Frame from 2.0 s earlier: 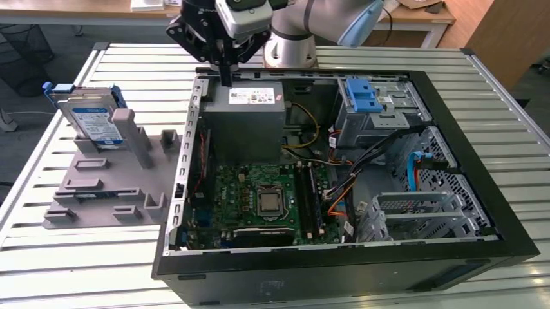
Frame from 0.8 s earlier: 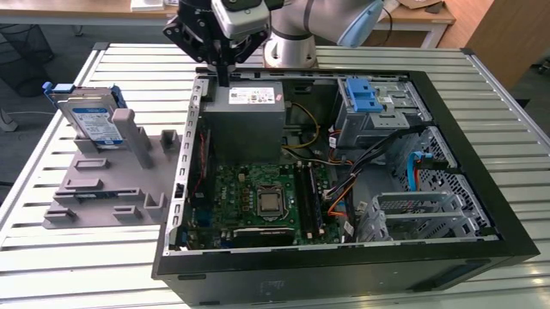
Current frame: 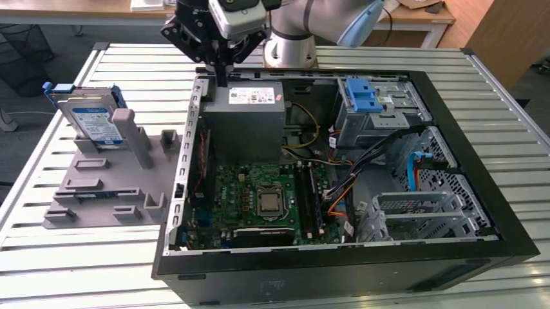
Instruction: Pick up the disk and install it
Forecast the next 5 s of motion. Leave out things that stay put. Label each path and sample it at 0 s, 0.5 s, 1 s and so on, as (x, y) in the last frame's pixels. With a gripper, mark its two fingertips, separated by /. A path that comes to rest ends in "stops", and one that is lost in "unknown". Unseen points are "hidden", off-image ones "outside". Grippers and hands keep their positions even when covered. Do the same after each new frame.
black robot gripper: (220, 87)/(225, 87) (218, 87)/(224, 87) (217, 87)/(223, 87) (216, 88)/(222, 87) (214, 88)/(220, 87) (213, 88)/(219, 88) (212, 88)/(218, 88) (210, 88)/(215, 88) (206, 88)/(212, 88) stops

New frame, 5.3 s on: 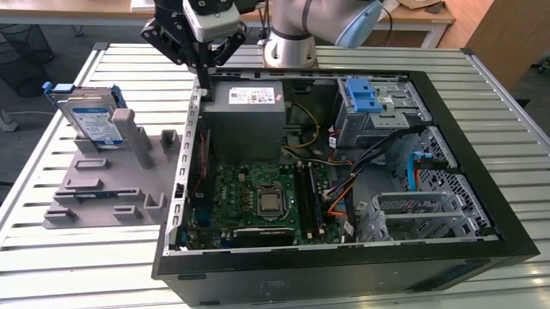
black robot gripper: (203, 88)/(208, 88) (201, 88)/(206, 88) (199, 88)/(204, 88) (197, 88)/(202, 88) (194, 88)/(200, 88) (192, 88)/(198, 88) (190, 88)/(195, 88) stops

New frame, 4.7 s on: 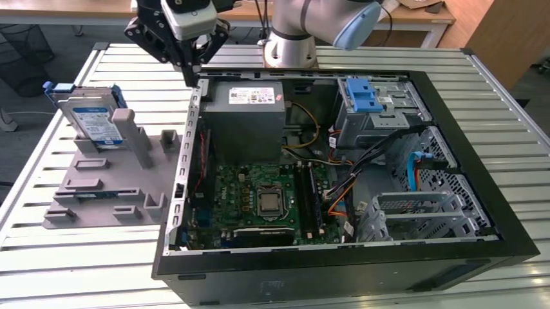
black robot gripper: (188, 88)/(194, 87) (187, 87)/(193, 86) (186, 87)/(192, 86) (185, 86)/(191, 85) (185, 86)/(190, 85) (183, 85)/(188, 85) (181, 85)/(187, 85) stops

